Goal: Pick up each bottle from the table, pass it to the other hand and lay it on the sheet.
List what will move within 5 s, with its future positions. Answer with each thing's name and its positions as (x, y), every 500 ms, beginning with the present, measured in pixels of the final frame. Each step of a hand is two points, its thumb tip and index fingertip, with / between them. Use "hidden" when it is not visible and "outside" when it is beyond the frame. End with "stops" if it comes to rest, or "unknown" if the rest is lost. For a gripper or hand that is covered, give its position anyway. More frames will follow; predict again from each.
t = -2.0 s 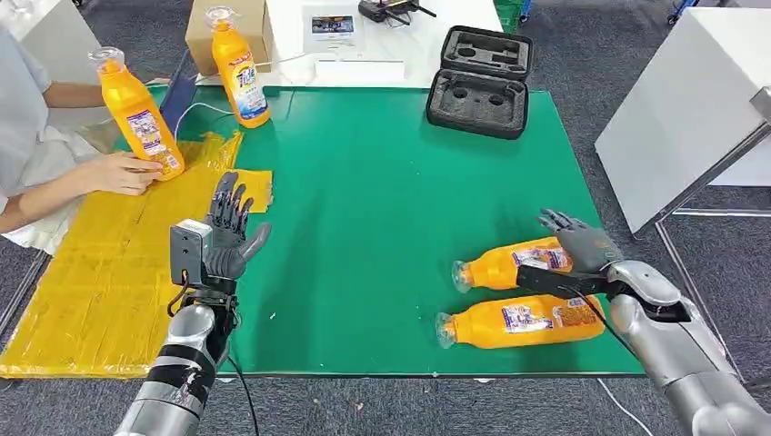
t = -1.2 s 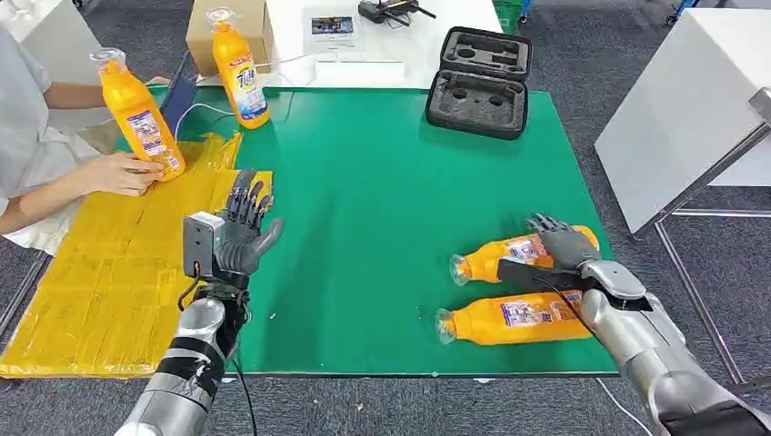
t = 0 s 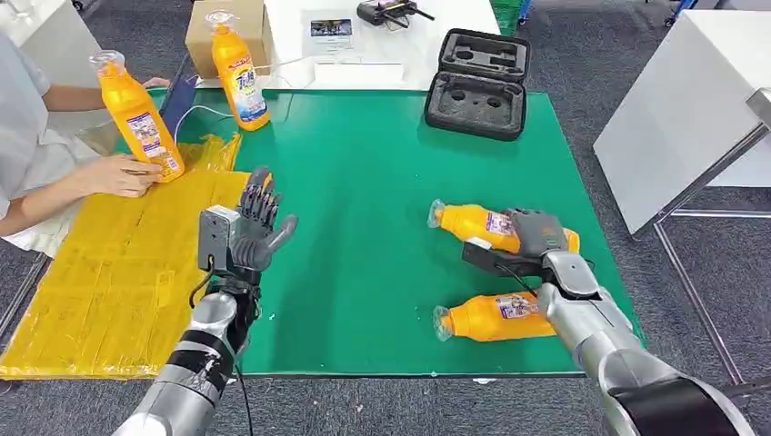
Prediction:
orange detergent bottle: (506, 230) (471, 206) (437, 183) (388, 189) (344, 201) (337, 208) (325, 209) (263, 198) (172, 205) (186, 238) (206, 249)
orange detergent bottle: (140, 119) (140, 119) (140, 118) (167, 101) (195, 84) stops
left robot hand: (294, 218)/(261, 170) (322, 219)/(292, 164) (350, 220)/(323, 159) (363, 215)/(336, 153) (369, 210)/(342, 149) (364, 212)/(336, 156) (352, 208)/(324, 171) (290, 201)/(239, 167) (198, 228)/(170, 170) (219, 254)/(204, 201) (228, 272)/(218, 208)
right robot hand: (495, 249)/(506, 212) (462, 231)/(479, 191) (429, 213)/(452, 170) (383, 225)/(407, 178) (342, 241)/(366, 192) (335, 248)/(361, 200) (327, 253)/(356, 200) (318, 256)/(347, 178) (343, 231)/(361, 152) (329, 235)/(328, 156) (309, 249)/(304, 166)
human hand on the left: (140, 157)/(163, 169) (140, 157)/(163, 168) (140, 157)/(164, 168) (173, 139)/(196, 146) (181, 113)/(200, 119) (83, 104)/(92, 115) (87, 197)/(93, 208) (85, 198)/(91, 210) stops

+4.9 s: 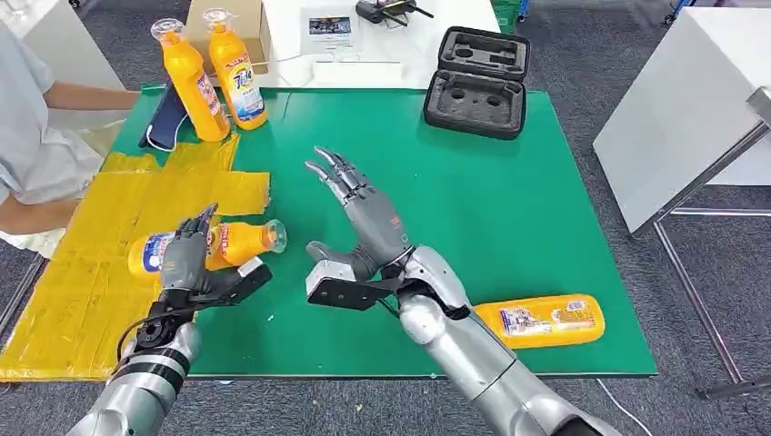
orange detergent bottle: (205, 248) (211, 254) (214, 256) (214, 255) (214, 255) (214, 255) (214, 255) (218, 229) (235, 99) (259, 112) (255, 111)
orange detergent bottle: (524, 323) (524, 323) (524, 323) (524, 323) (524, 323) (523, 324) (523, 325) (522, 320) (519, 294) (516, 289) (481, 276)
left robot hand: (225, 270)/(216, 206) (238, 281)/(226, 214) (237, 280)/(224, 212) (211, 252)/(195, 192) (214, 235)/(192, 176) (245, 234)/(214, 171) (269, 232)/(233, 166) (272, 231)/(238, 164) (278, 228)/(243, 160) (282, 230)/(251, 163) (288, 232)/(257, 169)
right robot hand: (311, 247)/(306, 164) (303, 258)/(297, 176) (303, 268)/(296, 186) (350, 293)/(337, 214) (417, 318)/(396, 243) (476, 336)/(452, 265) (526, 350)/(499, 281) (531, 344)/(510, 277) (520, 326)/(512, 266) (511, 316)/(513, 264) (487, 301)/(484, 252)
human hand on the left: (82, 199)/(88, 211) (82, 199)/(88, 211) (82, 199)/(88, 211) (82, 199)/(88, 211) (82, 185)/(89, 198) (83, 163)/(90, 176) (103, 161)/(111, 174) (191, 205)/(201, 215) (235, 114)/(263, 123) (246, 139)/(273, 151) (106, 145)/(111, 154)

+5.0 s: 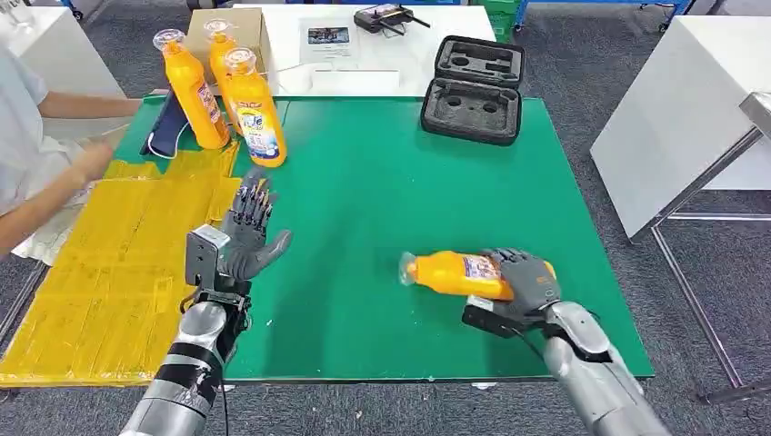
orange detergent bottle: (481, 276) (456, 241) (428, 255) (398, 300) (371, 301) (346, 290) (346, 271) (325, 256) (278, 242) (234, 247) (218, 261)
left robot hand: (288, 232)/(257, 169) (321, 258)/(297, 189) (341, 299)/(318, 222) (352, 349)/(326, 264) (357, 339)/(332, 252) (360, 314)/(336, 228) (367, 293)/(354, 227) (351, 272)/(315, 223) (308, 253)/(255, 219) (266, 266)/(252, 217) (247, 280)/(250, 228)
right robot hand: (487, 301)/(484, 252) (453, 275)/(470, 224) (419, 291)/(450, 245) (384, 335)/(425, 299) (359, 341)/(399, 300) (337, 339)/(373, 288) (336, 321)/(373, 269) (340, 317)/(383, 248) (365, 314)/(422, 222) (413, 302)/(485, 214) (425, 298)/(498, 209)
human hand on the left: (106, 145)/(111, 154) (90, 188)/(94, 199) (82, 206)/(87, 218) stops

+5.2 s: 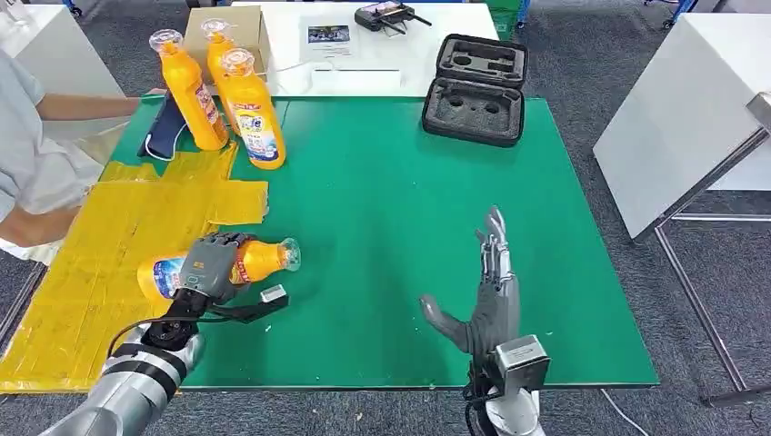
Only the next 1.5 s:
orange detergent bottle: (217, 267) (220, 262) (222, 256) (224, 253)
left robot hand: (245, 285)/(249, 236) (252, 281)/(241, 230) (258, 277)/(234, 224) (263, 275)/(229, 220)
right robot hand: (423, 297)/(494, 208) (407, 304)/(469, 217) (391, 310)/(444, 225) (382, 314)/(429, 230)

